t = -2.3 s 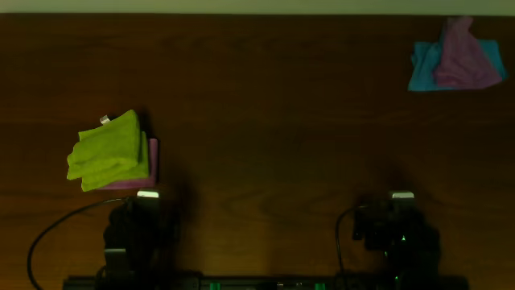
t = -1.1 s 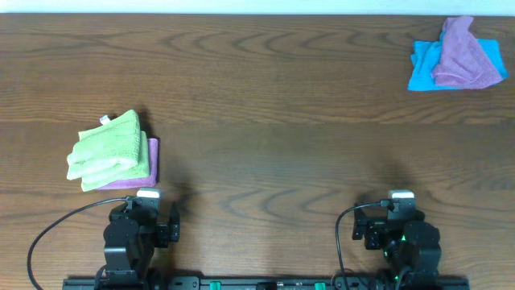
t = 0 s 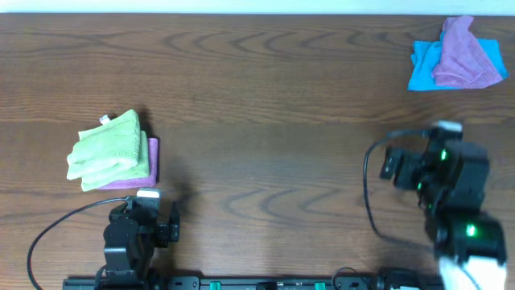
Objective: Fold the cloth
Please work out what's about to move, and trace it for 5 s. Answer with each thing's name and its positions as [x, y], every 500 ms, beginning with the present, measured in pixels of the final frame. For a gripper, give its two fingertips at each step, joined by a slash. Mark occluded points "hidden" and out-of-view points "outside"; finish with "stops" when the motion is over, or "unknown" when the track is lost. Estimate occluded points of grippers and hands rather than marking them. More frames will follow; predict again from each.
purple cloth with white tag: [464, 59] [464, 59] [464, 59] [464, 59] [464, 59] [464, 59] [464, 59] [463, 58] [464, 54] [404, 57] [322, 73]
robot's right gripper: [389, 146]/[435, 155] [431, 95]/[473, 114] [451, 73]/[496, 88] [469, 56]/[510, 74] [470, 39]/[504, 57] [451, 57]/[481, 76] [446, 70]/[469, 85] [455, 80]/[455, 80] [467, 60]/[467, 60] [399, 59]/[399, 59] [313, 73]/[313, 73]

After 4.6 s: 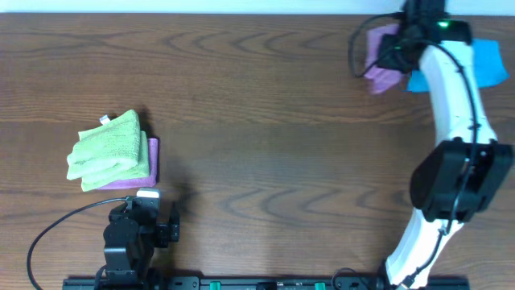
purple cloth with white tag: [389, 58] [306, 77] [282, 81] [263, 85] [264, 88] [264, 88] [264, 88] [264, 88] [272, 90] [284, 103] [303, 122]
robot's right gripper: [382, 60]/[382, 60] [297, 81]/[297, 81] [226, 112]/[248, 101] [235, 96]/[267, 82] [276, 98]/[309, 87] [284, 96]/[310, 100] [283, 99]/[303, 106] [286, 96]/[300, 101] [302, 104]/[302, 104] [321, 115]/[321, 115] [341, 132]/[353, 135]

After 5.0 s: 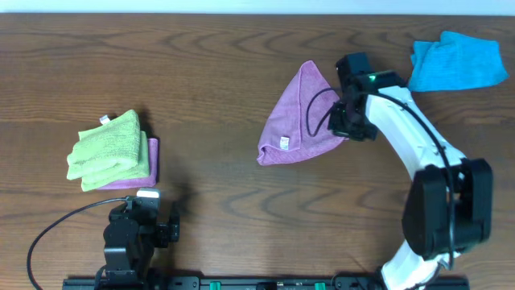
purple cloth with white tag: [303, 122] [307, 124] [307, 124] [307, 124] [307, 124] [307, 124] [306, 125] [302, 127] [295, 125] [283, 112] [270, 96]
robot's left gripper: [133, 202]/[173, 205] [133, 202]/[173, 205] [133, 202]/[173, 205] [136, 192]/[176, 196] [129, 156]/[172, 155] [167, 134]/[201, 130] [175, 139]/[207, 135] [177, 140]/[209, 136] [181, 140]/[211, 136] [181, 149]/[212, 144] [181, 154]/[212, 150]
robot's right gripper: [341, 132]/[353, 135] [340, 123]/[378, 131] [314, 117]/[350, 118] [289, 122]/[322, 117] [288, 126]/[317, 126] [293, 115]/[318, 121] [281, 126]/[301, 130] [280, 126]/[280, 126] [260, 97]/[260, 97] [241, 86]/[241, 86] [223, 65]/[225, 65]

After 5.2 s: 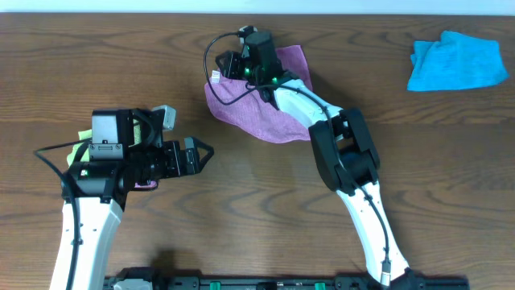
robot's left gripper: [182, 156]/[212, 151] [182, 153]/[212, 149] [182, 153]/[213, 149] [175, 157]/[207, 145] [187, 151]/[210, 130] [207, 139]/[225, 117] [216, 141]/[234, 119] [222, 130]/[235, 108] [223, 123]/[233, 106] [229, 116]/[232, 110] [234, 119]/[234, 119]
robot's right gripper: [217, 57]/[228, 59] [236, 34]/[261, 40] [302, 81]/[331, 88] [300, 117]/[324, 126] [299, 121]/[317, 128] [300, 121]/[316, 129] [304, 124]/[316, 130] [305, 127]/[316, 133] [305, 129]/[316, 134] [307, 127]/[318, 132] [308, 133]/[308, 133]

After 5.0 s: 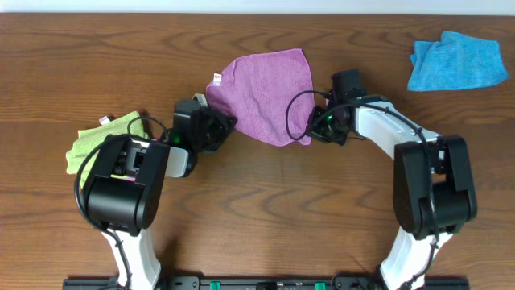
purple cloth with white tag: [266, 96] [271, 106] [274, 114] [277, 117] [291, 128] [304, 139] [315, 148] stops
robot's left gripper: [235, 119]/[235, 119] [236, 118]/[236, 118] [237, 130]/[238, 128] [215, 131]/[224, 116] [217, 138]/[228, 123] [217, 138]/[228, 123] [227, 132]/[241, 115] [225, 116]/[250, 101] [239, 122]/[264, 107] [253, 121]/[277, 110] [253, 124]/[270, 116]
robot's right gripper: [308, 134]/[308, 134] [322, 130]/[322, 130] [327, 133]/[327, 133] [329, 132]/[329, 132] [331, 132]/[331, 132] [355, 150]/[367, 155] [350, 117]/[374, 124] [349, 119]/[371, 121] [358, 111]/[378, 112] [354, 115]/[372, 116] [348, 111]/[365, 112]

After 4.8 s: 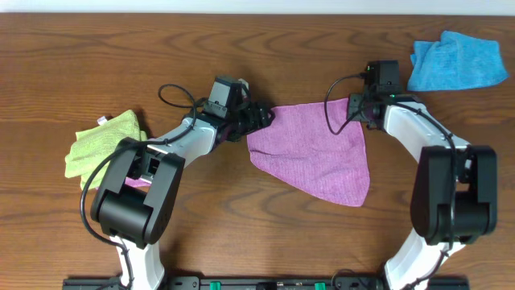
purple cloth with white tag: [315, 148] [315, 148] [314, 148] [303, 134] [292, 106] [292, 94] [294, 91] [293, 91] [294, 88] [300, 83] [305, 78]
robot's left gripper: [252, 124]/[273, 115] [255, 123]/[262, 120] [258, 118]/[259, 118] [239, 106]/[239, 106] [233, 73]/[234, 73] [227, 66]/[227, 65] [229, 69]/[229, 69] [217, 63]/[234, 56] [210, 71]/[238, 60] [206, 68]/[236, 57] [217, 72]/[245, 62]
robot's right gripper: [351, 106]/[369, 108] [344, 108]/[361, 109] [342, 110]/[342, 110] [337, 95]/[337, 95] [329, 64]/[329, 64] [334, 48]/[334, 48] [330, 46]/[330, 46] [329, 46]/[339, 47] [319, 40]/[355, 43] [331, 29]/[370, 35] [345, 29]/[384, 38]

